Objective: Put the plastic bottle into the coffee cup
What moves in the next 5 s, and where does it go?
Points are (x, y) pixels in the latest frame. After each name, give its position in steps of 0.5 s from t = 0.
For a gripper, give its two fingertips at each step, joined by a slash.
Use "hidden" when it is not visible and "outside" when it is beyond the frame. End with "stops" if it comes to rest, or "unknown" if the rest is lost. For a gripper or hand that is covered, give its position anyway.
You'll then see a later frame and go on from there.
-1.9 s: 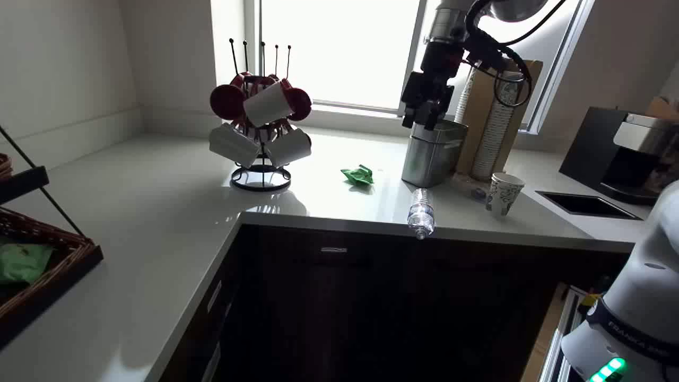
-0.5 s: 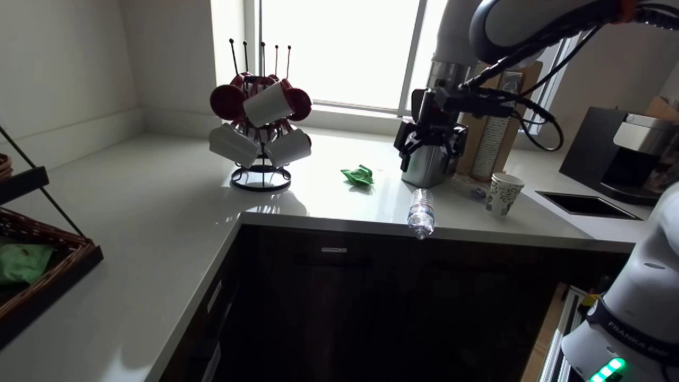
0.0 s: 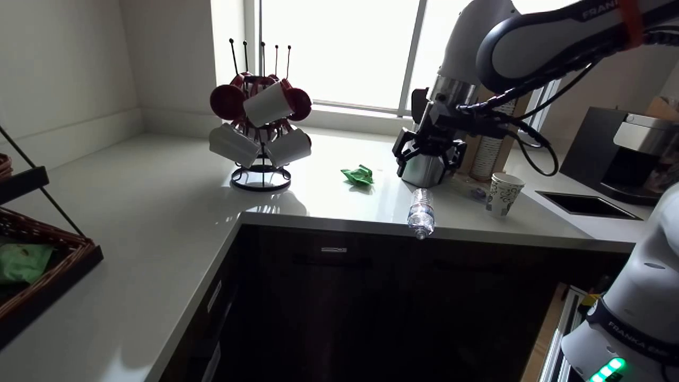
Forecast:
gripper: (436, 182)/(401, 175) (436, 187)/(402, 181) (441, 204)/(406, 199) (447, 214)/(410, 209) (446, 219)/(410, 212) (446, 219)/(410, 213) (447, 230)/(411, 225) (446, 235)/(410, 230) (444, 238)/(409, 232) (439, 243)/(416, 240) (434, 242)/(422, 240)

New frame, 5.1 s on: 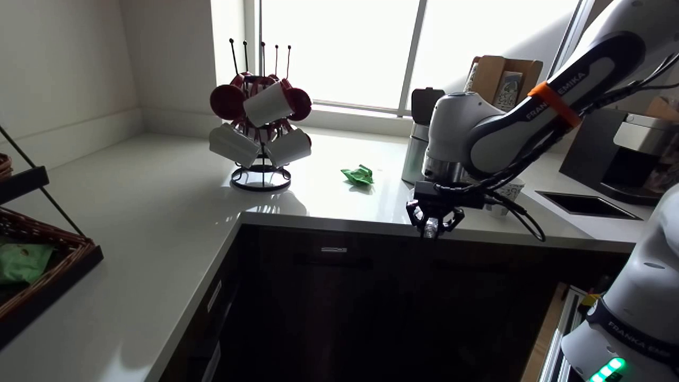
clear plastic water bottle: (426, 213) (430, 203) (435, 191) (451, 170) (464, 152) (474, 143) (483, 138) (496, 141) (510, 148) (521, 154) (525, 158)
gripper: (434, 241)/(422, 239) (431, 226)/(420, 223) (455, 215)/(443, 213) (473, 188)/(462, 184) (488, 168)/(477, 160) (494, 148)/(484, 139) (496, 130)/(489, 120) (516, 126)/(508, 117) (528, 131)/(521, 122) (538, 134)/(531, 126) (541, 136)/(535, 128)

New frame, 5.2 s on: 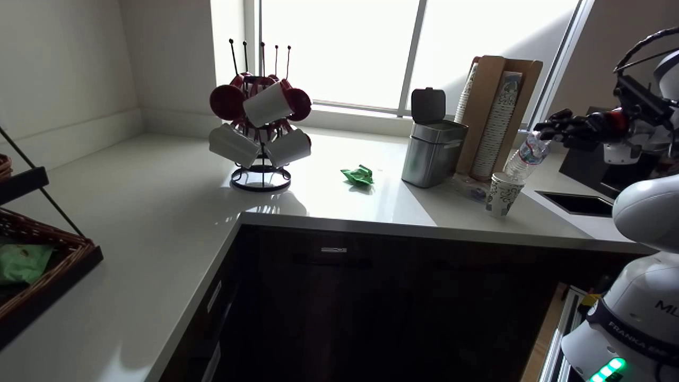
clear plastic water bottle: (525, 159) (523, 160) (520, 163) (518, 167) stops
gripper: (541, 136)/(536, 128) (538, 137)/(533, 129) (536, 137)/(531, 130) (536, 140)/(531, 133) (539, 146)/(531, 133) (546, 147)/(533, 127) (547, 140)/(530, 114) (553, 137)/(529, 108) (561, 146)/(532, 119) (558, 148)/(527, 123) (589, 146)/(552, 129)

